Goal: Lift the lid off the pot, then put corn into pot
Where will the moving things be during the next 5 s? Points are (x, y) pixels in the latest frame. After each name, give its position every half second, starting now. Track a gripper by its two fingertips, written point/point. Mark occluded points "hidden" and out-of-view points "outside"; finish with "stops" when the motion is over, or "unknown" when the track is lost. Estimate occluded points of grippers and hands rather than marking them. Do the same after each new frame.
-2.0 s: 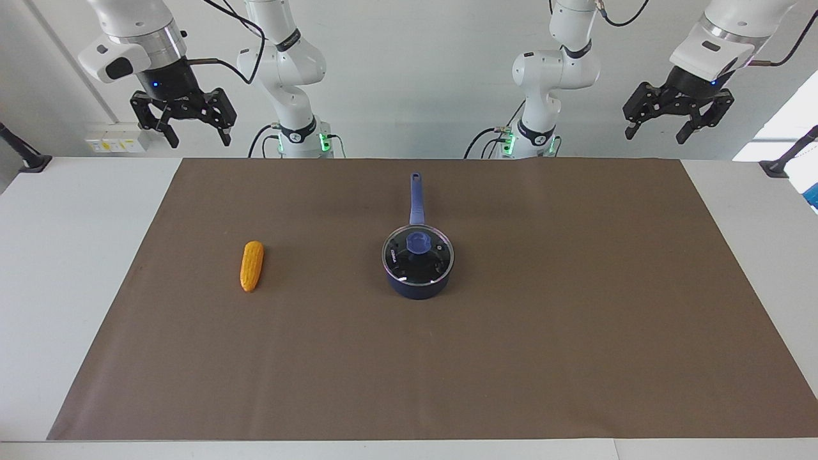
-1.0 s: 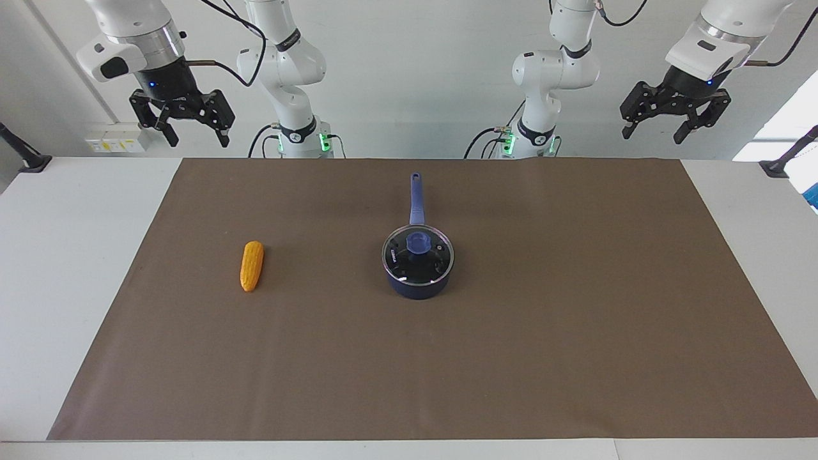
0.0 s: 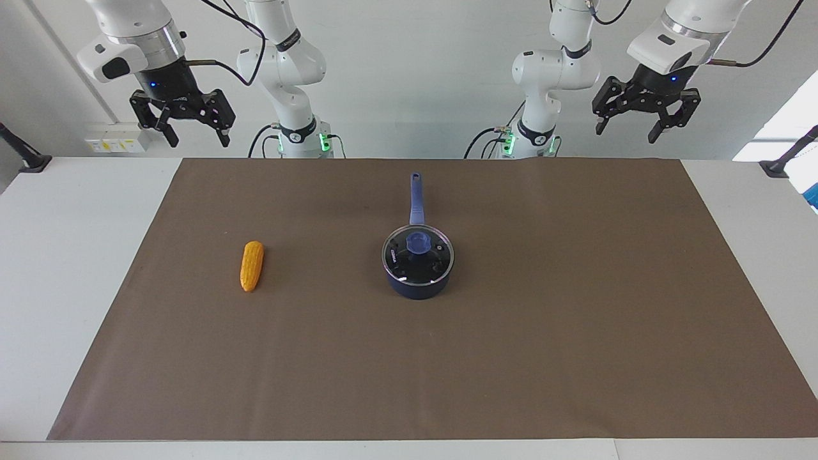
yellow corn cob: (252, 266) (252, 266) (252, 266) (252, 266) (252, 266) (252, 266) (253, 266) (247, 262) (222, 235) (213, 221) (213, 220)
glass lid with blue knob: (418, 254) (418, 254) (418, 254) (418, 254) (418, 254) (418, 254) (418, 254) (418, 254) (420, 254) (421, 253) (442, 242)
robot's left gripper: (600, 131)/(649, 138) (598, 131)/(647, 138) (545, 152)/(592, 164) (466, 187)/(506, 199) (412, 216)/(449, 226) (404, 230)/(441, 240) (401, 236)/(437, 244) (403, 243)/(439, 249) (408, 247)/(432, 250) (408, 246)/(433, 249) (436, 230)/(463, 232)
robot's right gripper: (177, 144)/(225, 144) (176, 145)/(223, 145) (197, 208)/(240, 208) (225, 268)/(264, 268) (234, 269)/(269, 269) (235, 271)/(269, 272) (247, 271)/(262, 272) (243, 272)/(258, 272) (218, 242)/(234, 243) (208, 225)/(224, 226) (210, 225)/(227, 226)

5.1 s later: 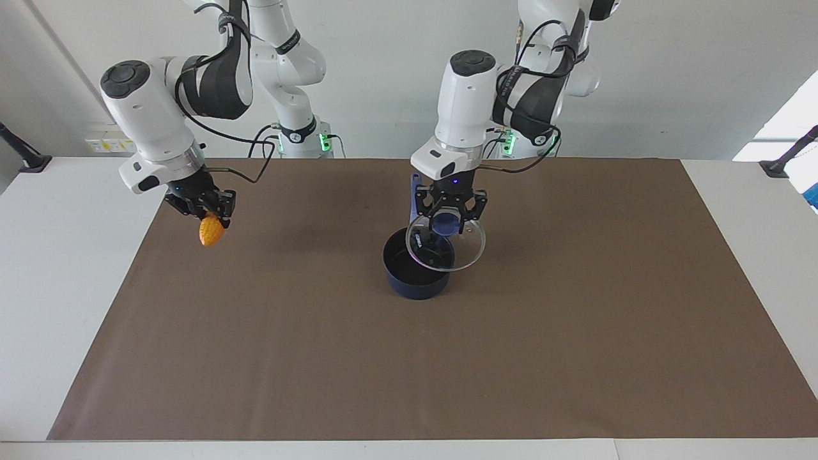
yellow corn cob: (213, 220) (223, 221) (313, 216) (373, 223) (414, 244) (418, 250) (417, 253) (417, 257) (418, 266) stops
glass lid with blue knob: (446, 240) (489, 248) (570, 274) (602, 286) (612, 295) (606, 294) stops
robot's left gripper: (449, 230)/(476, 233) (529, 256)/(557, 259) (578, 269)/(605, 273) (598, 284)/(623, 289) (607, 285)/(632, 292) (600, 284)/(623, 291) (596, 278)/(634, 290) (603, 236)/(647, 243) (624, 174)/(673, 181) (625, 139)/(675, 142) (624, 136)/(673, 139)
robot's right gripper: (212, 225)/(229, 226) (273, 222)/(289, 224) (344, 228)/(359, 230) (395, 230)/(411, 232) (411, 250)/(426, 250) (412, 256)/(426, 255) (411, 259)/(426, 258) (409, 267)/(424, 264) (404, 267)/(432, 262) (380, 272)/(419, 267) (287, 252)/(329, 250)

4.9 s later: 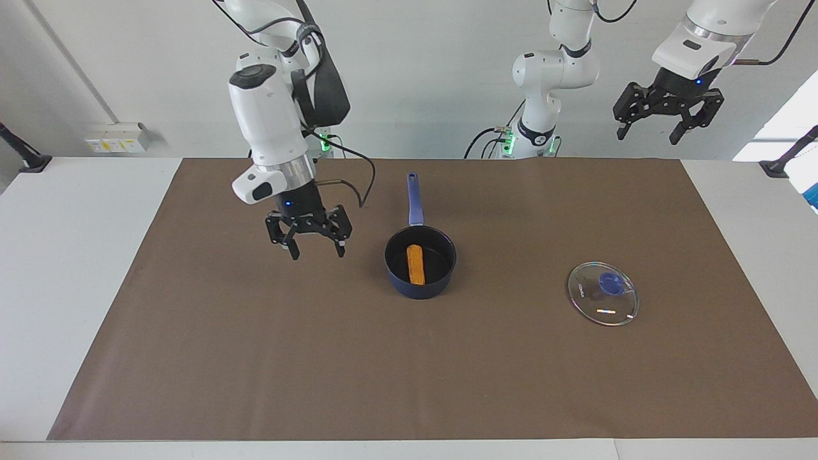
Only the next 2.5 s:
robot's right gripper: (297, 257)/(339, 255) (229, 205)/(272, 204) (195, 175)/(239, 176) (193, 158)/(237, 160) (193, 154)/(237, 155) (182, 127)/(228, 130)

